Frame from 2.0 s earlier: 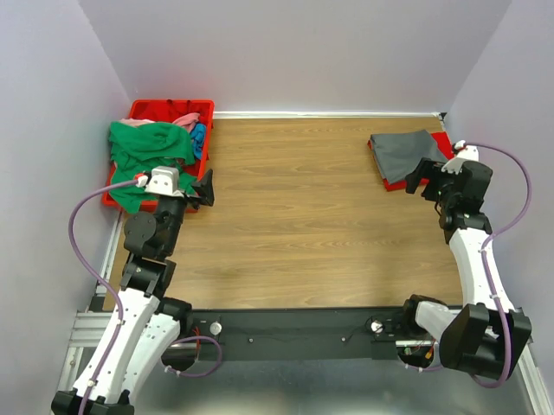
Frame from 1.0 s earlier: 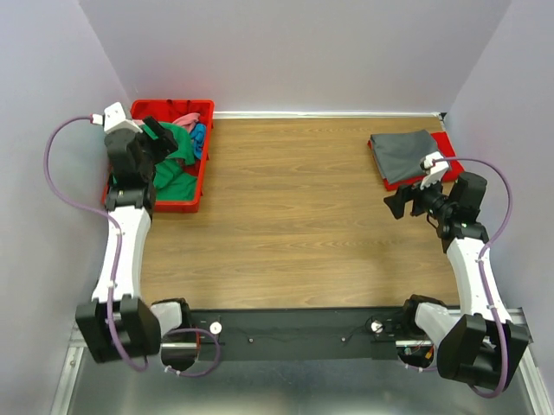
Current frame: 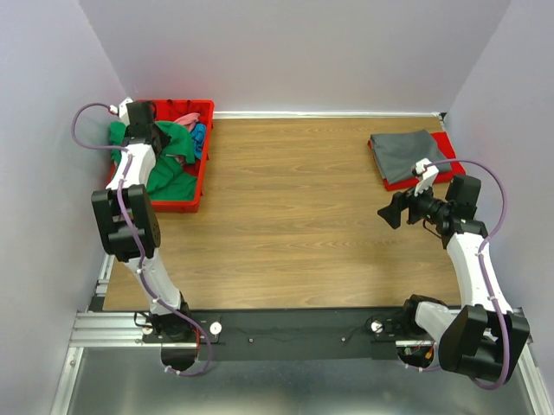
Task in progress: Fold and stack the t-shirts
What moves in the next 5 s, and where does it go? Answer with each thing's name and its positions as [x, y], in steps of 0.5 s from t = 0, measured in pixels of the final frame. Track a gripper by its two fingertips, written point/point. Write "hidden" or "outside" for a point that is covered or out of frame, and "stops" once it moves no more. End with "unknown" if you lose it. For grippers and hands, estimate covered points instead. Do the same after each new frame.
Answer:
green t-shirt: [155, 163] [158, 160] [169, 125] [217, 127] [289, 153] [354, 187] [306, 220] [301, 226] stops
robot's left gripper: [158, 143]/[161, 141] [151, 126]/[151, 126] [151, 74]/[151, 74] [167, 8]/[167, 8] [266, 30]/[266, 30] [353, 114]/[353, 114] [283, 155]/[283, 155] [262, 182]/[278, 182] [261, 215]/[275, 217] [267, 250]/[281, 248] [263, 241]/[277, 237]
robot's right gripper: [379, 210]/[400, 198] [379, 211]/[400, 199] [379, 211]/[400, 199] [379, 211]/[399, 199] [380, 210]/[401, 198] [390, 204]/[414, 196] [390, 205]/[414, 198] [384, 207]/[406, 198] [369, 228]/[382, 213] [359, 238]/[369, 221] [351, 247]/[360, 228]

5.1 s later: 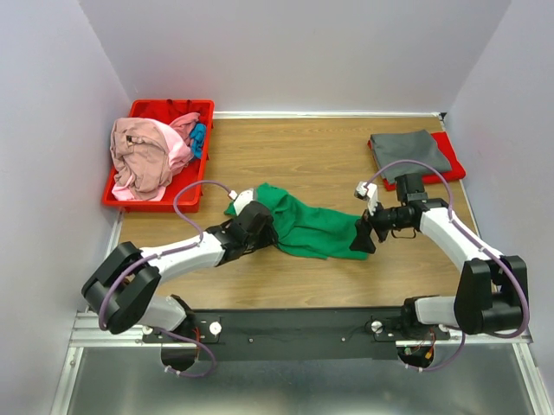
green t-shirt: [301, 226] [299, 224] [297, 225] [295, 226] [297, 227] [299, 204] [295, 178] [311, 210] [316, 229] [311, 233] [311, 233]
robot's left gripper: [263, 238]/[277, 235] [269, 230]/[269, 230] [269, 223]/[269, 223] [269, 223]/[269, 223] [265, 228]/[265, 228] [245, 178]/[245, 178] [199, 165]/[199, 165] [227, 184]/[227, 184] [227, 189]/[241, 182] [230, 168]/[246, 167] [242, 222]/[256, 223]
robot's right gripper: [350, 247]/[359, 228] [347, 249]/[356, 230] [343, 265]/[346, 254] [349, 248]/[349, 248] [354, 225]/[354, 225] [379, 160]/[379, 160] [432, 115]/[432, 115] [422, 128]/[422, 128] [367, 160]/[371, 157] [358, 184]/[371, 170] [355, 242]/[361, 226]

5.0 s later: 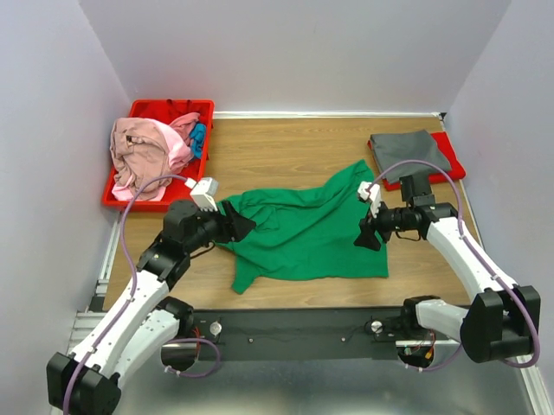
green t-shirt: [311, 233] [311, 233] [311, 233] [311, 233] [312, 233] [321, 236] [330, 239] stops
robot's left gripper: [242, 222]/[256, 223] [260, 244]/[273, 245] [268, 262]/[281, 263] [272, 276]/[286, 278] [281, 263]/[295, 265] [271, 237]/[291, 242] [263, 233]/[282, 237] [275, 229]/[288, 233] [273, 219]/[282, 221] [269, 213]/[276, 215] [270, 215]/[270, 215]
robot's right gripper: [355, 242]/[361, 226] [360, 247]/[368, 231] [368, 259]/[374, 243] [370, 263]/[374, 252] [377, 256]/[377, 256] [394, 259]/[394, 259] [402, 257]/[403, 253] [359, 239]/[364, 227] [350, 238]/[355, 227] stops

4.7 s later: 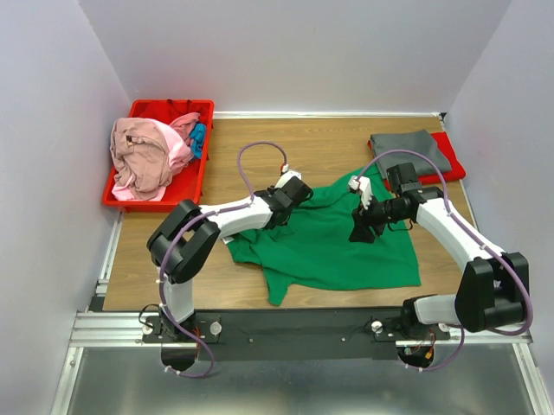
robot's left gripper: [269, 214]/[274, 215] [269, 208]/[269, 208] [263, 186]/[263, 186] [266, 179]/[266, 179] [265, 198]/[265, 198] [268, 198]/[268, 198] [268, 199]/[268, 199] [271, 201]/[271, 201] [270, 192]/[276, 195] [284, 197]/[288, 204] [283, 199]/[287, 205]

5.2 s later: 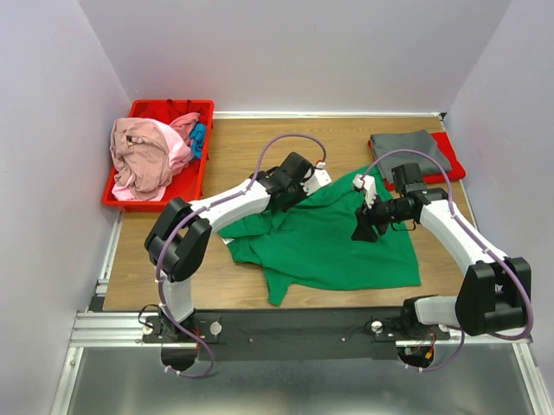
green t-shirt: [328, 239] [328, 239] [328, 239] [328, 239] [328, 239] [315, 234] [311, 237] stops
robot's left gripper: [286, 196]/[289, 202] [286, 200]/[289, 206] [287, 205]/[288, 207] [280, 204]/[280, 204] [253, 198]/[253, 198] [211, 182]/[211, 182] stops
robot's right gripper: [352, 237]/[358, 226] [352, 237]/[358, 226] [352, 237]/[358, 226] [354, 235]/[361, 224] [361, 198]/[370, 186] [357, 179]/[368, 169] [348, 172]/[358, 166] [342, 168]/[350, 165] [342, 169]/[347, 167] [343, 172]/[348, 170] [346, 172]/[346, 172]

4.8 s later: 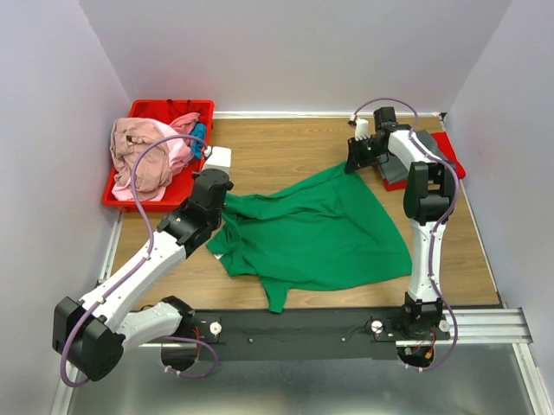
green t-shirt: [310, 237] [310, 237] [298, 211] [287, 185] [275, 159] [302, 190] [320, 219] [307, 223] [300, 208] [274, 160] [286, 220]
robot's left gripper: [208, 184]/[208, 184] [208, 184]/[208, 184] [204, 174]/[204, 174] [155, 121]/[155, 121] [98, 105]/[98, 105] [31, 105]/[31, 105] [205, 124]/[205, 124] [216, 128]/[216, 128] [219, 115]/[219, 115] [128, 114]/[128, 114] [3, 194]/[3, 194]
robot's right gripper: [344, 172]/[346, 171] [347, 171]/[347, 171] [358, 139]/[358, 139] [388, 94]/[388, 94] [481, 53]/[481, 53] [517, 29]/[517, 29] [397, 101]/[397, 101] [356, 146]/[356, 146] [357, 131]/[357, 131] [436, 79]/[436, 79] [526, 96]/[526, 96]

